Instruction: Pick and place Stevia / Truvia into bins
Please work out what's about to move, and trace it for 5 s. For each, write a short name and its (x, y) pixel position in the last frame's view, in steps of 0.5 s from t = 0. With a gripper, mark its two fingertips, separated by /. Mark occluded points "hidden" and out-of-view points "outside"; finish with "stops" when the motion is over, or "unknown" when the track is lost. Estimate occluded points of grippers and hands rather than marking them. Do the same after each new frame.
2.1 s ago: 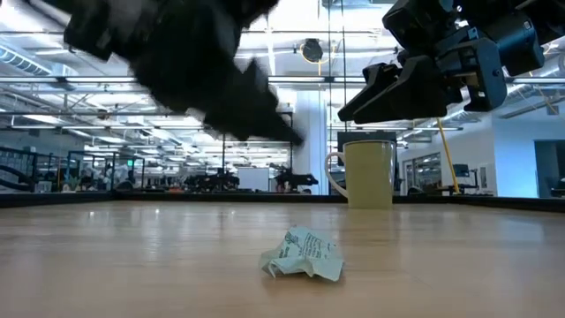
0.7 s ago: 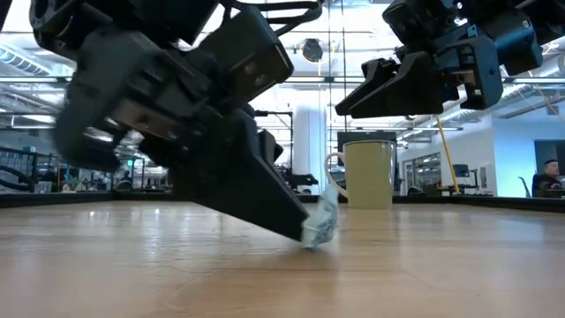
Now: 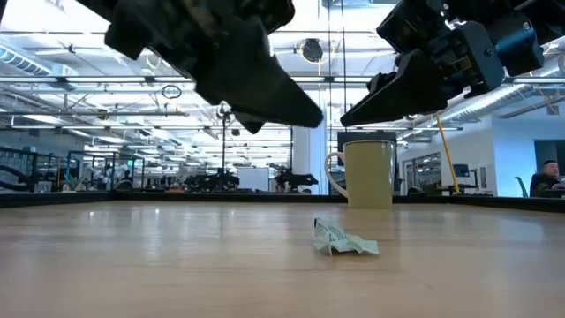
crumpled pale green sweetener packet: (344, 238) (344, 238) (353, 238) (358, 238) (360, 238) (362, 234) (368, 211) (394, 169) (459, 97) hidden hidden
robot's left gripper: (314, 124)/(313, 121) (328, 195)/(314, 211) (337, 218)/(321, 236) (344, 218)/(329, 235) (326, 148)/(322, 160) (283, 88)/(283, 90) (272, 97)/(271, 99) (271, 91)/(270, 97) (249, 57)/(251, 64) (236, 64)/(237, 72) (215, 22)/(218, 25)
robot's right gripper: (350, 118)/(341, 123) (353, 124)/(344, 128) (353, 124)/(344, 128) (357, 124)/(346, 130) (406, 123)/(375, 129) (365, 230)/(331, 231) (372, 255)/(343, 247) (372, 156)/(371, 156) (514, 113)/(513, 113) outside outside

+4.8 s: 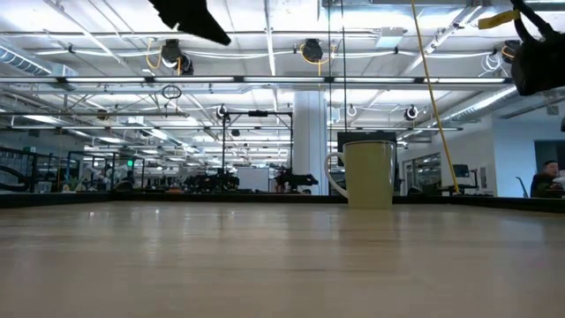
robot's left gripper: (228, 40)/(231, 44) outside (144, 22)/(145, 13) (146, 52)/(145, 42) (126, 40)/(121, 27) (143, 74)/(136, 62) (139, 90)/(131, 79) (140, 94)/(132, 84) stops
robot's right gripper: outside outside (461, 68)/(455, 72) (476, 31)/(466, 39) (485, 41)/(474, 49) (495, 38)/(482, 48) (486, 65)/(474, 73) (485, 73)/(473, 80) (483, 33)/(471, 43) stops

